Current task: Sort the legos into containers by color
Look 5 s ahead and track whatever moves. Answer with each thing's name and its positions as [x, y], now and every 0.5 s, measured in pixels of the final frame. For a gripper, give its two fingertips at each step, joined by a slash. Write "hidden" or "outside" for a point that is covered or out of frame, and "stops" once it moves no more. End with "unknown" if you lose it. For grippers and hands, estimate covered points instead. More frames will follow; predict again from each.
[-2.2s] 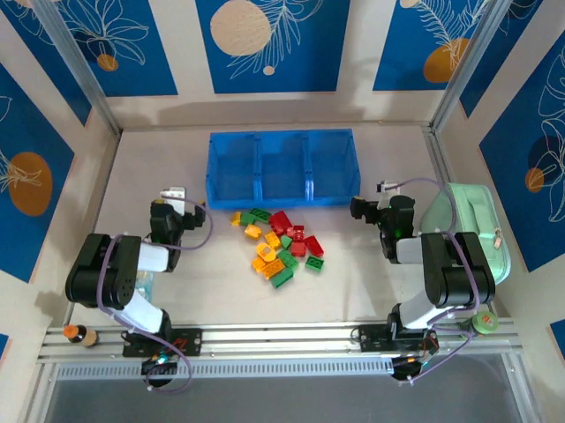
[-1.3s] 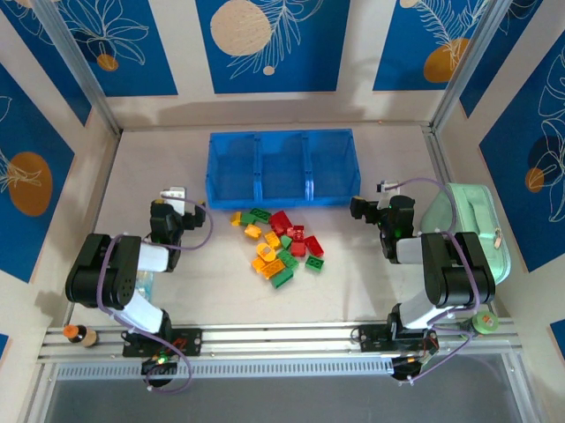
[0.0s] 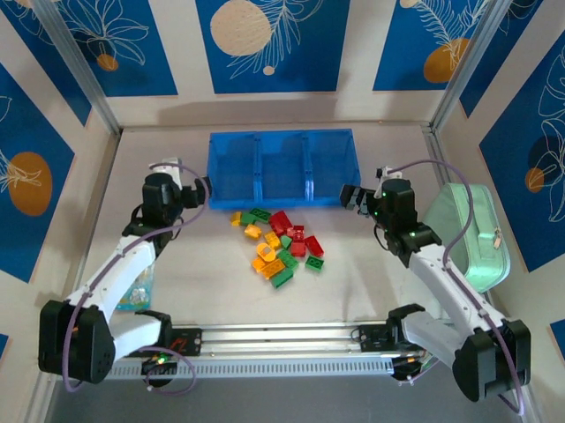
small yellow lego brick: [236, 219] hidden hidden [236, 219] [236, 219] [236, 219] hidden hidden hidden hidden [242, 194]
robot's left gripper: [172, 183]/[203, 179] [210, 213]/[235, 214] [221, 223]/[241, 221] [226, 215]/[243, 213] [224, 215]/[239, 213] [228, 216]/[242, 213] [224, 221]/[237, 218] [221, 224]/[232, 222] [220, 227]/[229, 227] [227, 181]/[236, 180] [219, 174]/[242, 174]
robot's right gripper: [350, 188]/[381, 193] [333, 210]/[356, 212] [330, 219]/[351, 220] [330, 222]/[349, 222] [329, 223]/[347, 222] [329, 223]/[347, 222] [331, 224]/[349, 224] [331, 225]/[348, 225] [334, 227]/[351, 227] [335, 229]/[352, 229] [338, 234]/[355, 234]

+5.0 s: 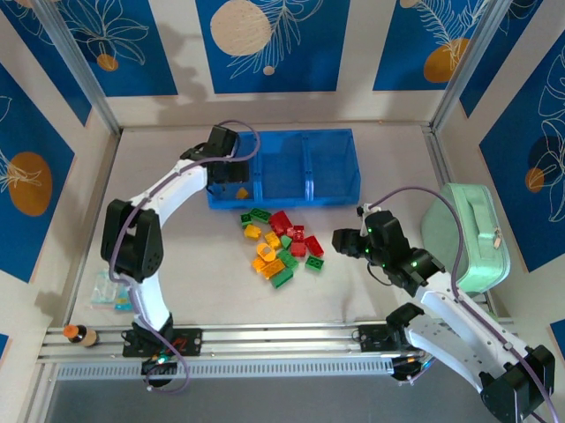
yellow sloped lego brick: [252, 232] [252, 232] hidden hidden hidden hidden hidden [243, 183] [243, 183] hidden hidden
robot's left gripper: [219, 174]/[242, 174] [229, 210]/[252, 211] [242, 232]/[261, 232] [245, 231]/[263, 231] [250, 230]/[260, 230] [240, 204]/[251, 204] [220, 168]/[242, 167] [220, 195]/[244, 196] [235, 244]/[257, 246] [237, 219]/[257, 220] [240, 217]/[249, 218]
robot's right gripper: [338, 234]/[355, 234] [335, 235]/[354, 235] [334, 237]/[354, 237] [335, 237]/[354, 237] [335, 237]/[354, 237] [335, 236]/[353, 236] [337, 237]/[356, 238] [335, 239]/[354, 239] [330, 240]/[349, 240] stops

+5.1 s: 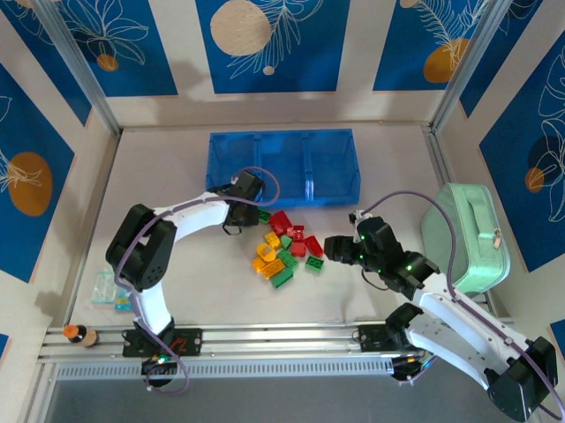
small green lego brick: [314, 263] [314, 263] [314, 263] [314, 263] hidden hidden hidden hidden [277, 171] hidden hidden
robot's left gripper: [241, 218]/[250, 218] [266, 170]/[275, 170] [267, 166]/[289, 169] [241, 192]/[264, 194] [220, 227]/[243, 228] [214, 238]/[237, 239] [208, 247]/[231, 248] [205, 253]/[228, 253] [204, 258]/[226, 258] [215, 263]/[235, 266] [247, 263]/[264, 271]
robot's right gripper: [329, 242]/[348, 242] [326, 244]/[345, 243] [328, 247]/[350, 246] [316, 263]/[337, 258] [307, 265]/[327, 259] [310, 264]/[323, 261] [302, 252]/[316, 248] [285, 187]/[298, 186] [267, 161]/[292, 159] [270, 182]/[299, 176] [299, 231]/[326, 226]

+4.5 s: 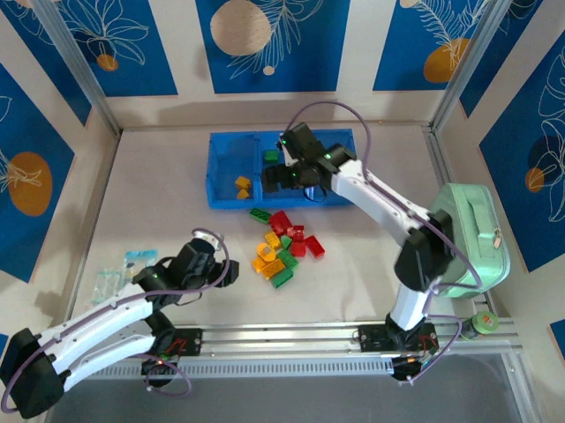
long red lego brick: [313, 247] [313, 247] [313, 247] [313, 247] [314, 246] [315, 239] [319, 204] [331, 162] stops
robot's left gripper: [215, 263]/[235, 266] [247, 263]/[265, 272] [262, 264]/[278, 272] [252, 250]/[271, 254] [234, 249]/[253, 251] [216, 245]/[235, 244] [214, 249]/[234, 248] [209, 251]/[228, 251] [213, 255]/[232, 255] stops
robot's right gripper: [270, 183]/[299, 177] [300, 232]/[327, 227] [315, 239]/[341, 238] [318, 246]/[341, 247] [310, 248]/[329, 247] [318, 252]/[327, 251] [323, 211]/[332, 211] [316, 177]/[341, 177] [297, 241]/[323, 237] [290, 251]/[312, 248] [301, 244]/[313, 243]

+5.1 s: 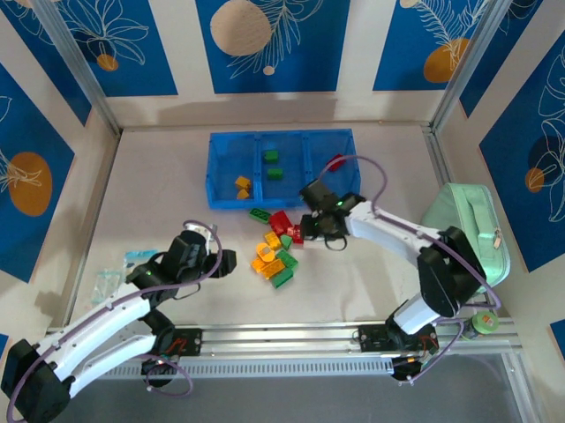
long green lego brick: [282, 278] [282, 278] [282, 278] [282, 278] [282, 278] hidden [304, 269] [305, 269] [304, 260] [298, 207] [290, 173]
robot's right gripper: [309, 233]/[321, 233] [325, 169]/[337, 171] [305, 160]/[333, 160] [282, 254]/[307, 244] [275, 286]/[302, 278] [290, 284]/[313, 280] [298, 270]/[322, 269] [303, 264]/[313, 264] [302, 260]/[310, 259] [296, 203]/[304, 203] [287, 169]/[294, 168]

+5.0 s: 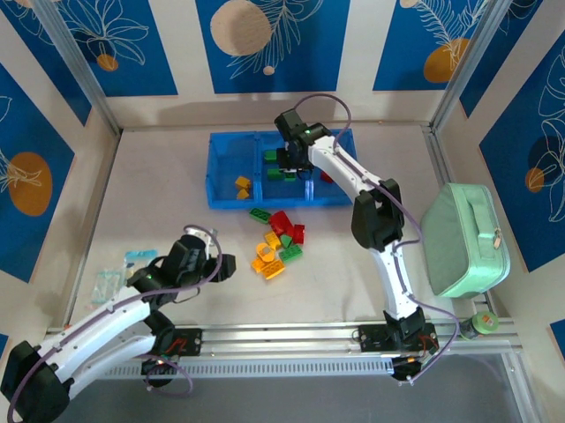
long green lego brick: [290, 173] [288, 188] stops
rounded yellow lego piece: [266, 252] [266, 252] [266, 252] [266, 252] hidden hidden [265, 254] [261, 253] [250, 226] [236, 183] [228, 194]
robot's left gripper: [214, 259]/[232, 260] [221, 260]/[240, 263] [237, 245]/[256, 247] [248, 250]/[267, 253] [257, 247]/[276, 250] [260, 248]/[274, 250] [260, 247]/[273, 248] [255, 241]/[266, 242] [242, 215]/[254, 216] [227, 173]/[239, 173] [222, 171]/[243, 170]
robot's right gripper: [287, 169]/[294, 168] [280, 167]/[304, 164] [300, 196]/[324, 195] [316, 232]/[339, 234] [328, 230]/[350, 234] [330, 233]/[352, 237] [331, 235]/[353, 240] [333, 237]/[354, 242] [334, 238]/[355, 243] [338, 242]/[359, 247] [336, 248]/[358, 252]

